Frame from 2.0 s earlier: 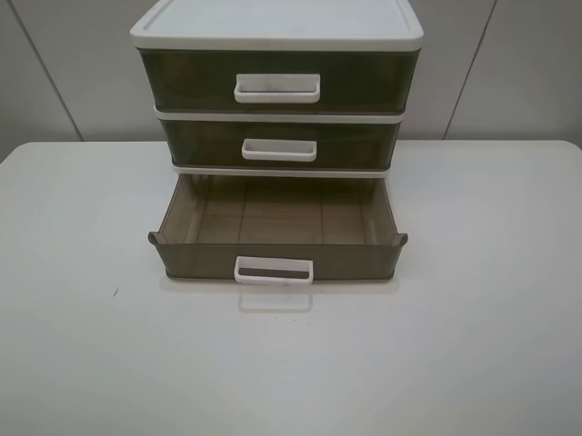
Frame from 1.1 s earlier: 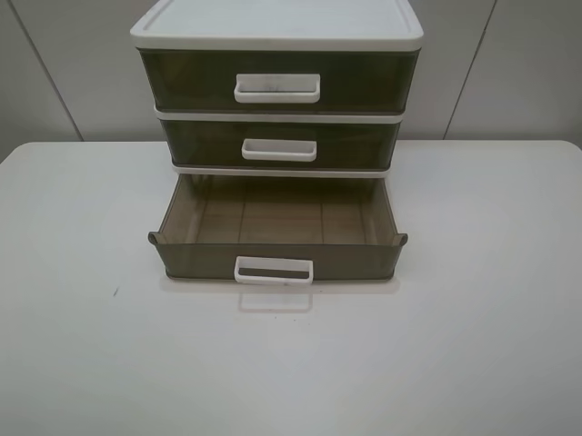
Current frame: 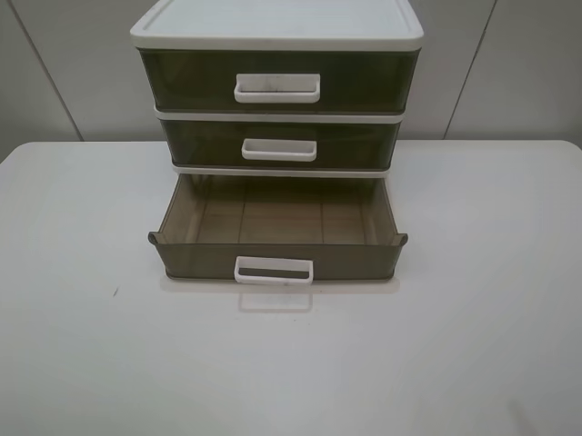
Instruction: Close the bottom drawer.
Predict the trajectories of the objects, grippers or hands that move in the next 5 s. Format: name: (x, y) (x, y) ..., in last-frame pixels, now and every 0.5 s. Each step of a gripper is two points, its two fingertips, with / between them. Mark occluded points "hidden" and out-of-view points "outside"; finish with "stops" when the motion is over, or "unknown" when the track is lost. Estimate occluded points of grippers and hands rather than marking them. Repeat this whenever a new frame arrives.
black robot gripper: outside (421, 61)/(495, 30) (340, 172)/(413, 145) (264, 279)/(335, 256) (282, 271)/(346, 254) (314, 248)/(370, 228) (301, 254)/(356, 234) (279, 255)/(338, 239) (280, 254)/(338, 237) (282, 254)/(338, 236) (280, 244)/(336, 228)

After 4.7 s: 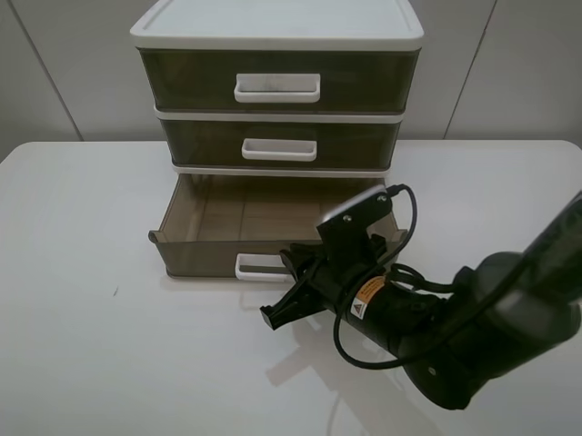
translucent olive drawer with white handle: (278, 225) (279, 217) (279, 208) (280, 199) (281, 196) (279, 191) stops
black robot gripper: (282, 253)/(338, 235) (279, 239)/(335, 225) (275, 224)/(332, 214) (272, 209)/(329, 203) (269, 204)/(328, 199) (265, 192)/(324, 192) (268, 198)/(325, 192) (317, 198)/(377, 187) (382, 196)/(445, 180) outside outside

